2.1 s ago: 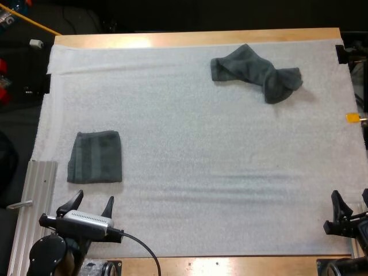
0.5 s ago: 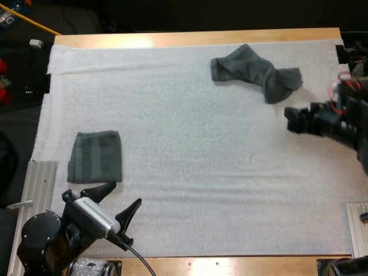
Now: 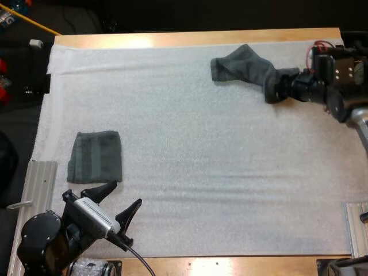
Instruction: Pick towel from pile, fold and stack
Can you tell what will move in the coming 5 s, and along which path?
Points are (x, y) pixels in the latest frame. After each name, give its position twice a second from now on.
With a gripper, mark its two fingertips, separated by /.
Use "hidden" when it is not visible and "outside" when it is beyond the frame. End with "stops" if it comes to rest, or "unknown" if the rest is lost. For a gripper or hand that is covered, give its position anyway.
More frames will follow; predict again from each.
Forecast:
dark grey towel: (257, 74) (257, 74) (257, 74) (257, 72) (268, 80) (262, 113) (211, 155) (203, 164) (225, 146) (240, 136) (241, 136)
robot's right gripper: (277, 83)/(300, 75) (268, 83)/(289, 77) (265, 94)/(280, 90) (276, 78)/(276, 78) (294, 56)/(294, 56) (293, 66)/(293, 66) (219, 112)/(219, 112) (233, 123)/(233, 123) (271, 96)/(271, 96) (284, 88)/(300, 78) (285, 112)/(315, 97)

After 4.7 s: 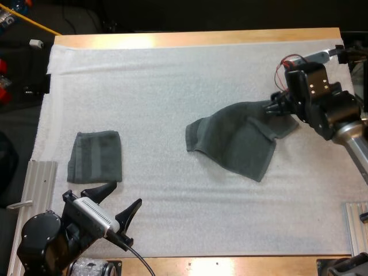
robot's left gripper: (116, 186)/(139, 200) (116, 186)/(139, 200) (123, 189)/(143, 206) (128, 196)/(147, 214) (128, 201)/(147, 218) (128, 201)/(147, 218) (128, 201)/(147, 218) (129, 199)/(148, 215) (153, 177)/(169, 195) (204, 167)/(218, 189) (247, 166)/(259, 189)
robot's right gripper: (285, 97)/(312, 80) (285, 121)/(315, 107) (292, 123)/(322, 112) (298, 120)/(326, 114) (298, 119)/(320, 116) (294, 124)/(312, 121) (291, 122)/(308, 121) (299, 122)/(299, 122) (300, 118)/(300, 118) stops

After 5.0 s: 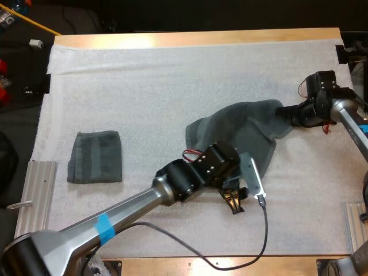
dark grey towel: (241, 136) (241, 136) (241, 136) (241, 136) (241, 136) (246, 135) (259, 137) (249, 148) (239, 159) (229, 170) (218, 156)
robot's left gripper: (247, 166)/(259, 189) (266, 164)/(277, 185) (263, 164)/(275, 183) (264, 166)/(274, 182) (266, 174)/(268, 178) (273, 162)/(274, 162) (258, 153)/(258, 153) (229, 156)/(230, 157) (214, 166)/(215, 166) (207, 140)/(207, 140) (192, 110)/(193, 110)
robot's right gripper: (299, 118)/(300, 118) (300, 120)/(300, 120) (300, 120)/(300, 120) (300, 121)/(300, 121) (300, 122)/(300, 122) (305, 108)/(306, 108) (315, 91)/(316, 91) (298, 126)/(299, 126) (286, 146)/(287, 146) (260, 124)/(260, 124) (259, 111)/(259, 111)

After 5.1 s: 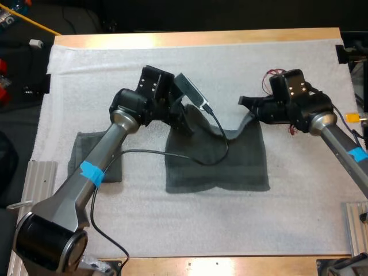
dark grey towel: (216, 153) (216, 150) (216, 146) stops
robot's left gripper: (190, 104)/(191, 105) (193, 96)/(193, 96) (185, 99)/(185, 99) (166, 99)/(185, 107) (158, 107)/(179, 112) (144, 128)/(166, 132) (133, 160)/(155, 162) (137, 183)/(158, 184) (142, 181)/(162, 182) stops
robot's right gripper: (257, 107)/(257, 107) (253, 101)/(253, 101) (263, 97)/(263, 97) (254, 82)/(275, 88) (264, 95)/(289, 91) (277, 119)/(304, 112) (282, 165)/(307, 159) (273, 184)/(295, 183) (262, 181)/(281, 183) (258, 180)/(273, 184) (262, 182)/(271, 185)

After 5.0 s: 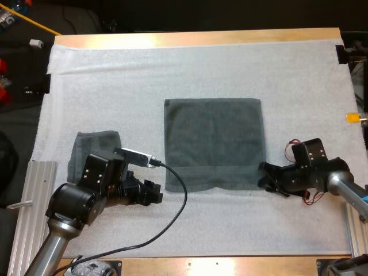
dark grey towel: (216, 145) (216, 145) (216, 145) (216, 145) (216, 145) (217, 145) (219, 159) (219, 167) (219, 159) (220, 152) (220, 151)
robot's left gripper: (142, 181)/(162, 182) (149, 171)/(169, 172) (160, 180)/(178, 179) (169, 182)/(186, 180) (173, 183)/(188, 180) (180, 182)/(182, 182) (184, 194)/(185, 194) (188, 202)/(189, 203) (190, 173)/(190, 172) (186, 144)/(186, 143) (183, 144)/(184, 143)
robot's right gripper: (262, 182)/(271, 185) (268, 180)/(269, 181) (268, 180)/(269, 181) (268, 181)/(269, 181) (268, 181)/(269, 181) (266, 181)/(267, 181) (271, 188)/(272, 189) (274, 196)/(275, 197) (256, 157)/(257, 158) (260, 141)/(261, 142) (265, 138)/(266, 139)

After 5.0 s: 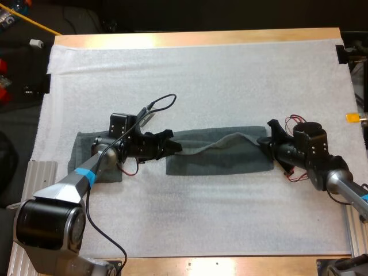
dark grey towel: (220, 151) (219, 150) (219, 149) (219, 149) (219, 149) (219, 149) (219, 149) (219, 149) (223, 149) (243, 150) (253, 152)
robot's left gripper: (183, 144)/(184, 143) (182, 141)/(183, 139) (176, 125)/(187, 116) (161, 122)/(178, 116) (146, 143)/(165, 143) (138, 169)/(159, 171) (138, 173)/(158, 175) stops
robot's right gripper: (265, 138)/(266, 139) (265, 137)/(266, 138) (255, 116)/(266, 122) (261, 126)/(278, 126) (274, 141)/(294, 136) (277, 143)/(297, 137) (271, 144)/(288, 141) (256, 143)/(270, 144) (262, 148)/(264, 148) (299, 150)/(299, 149) (283, 141)/(284, 141)

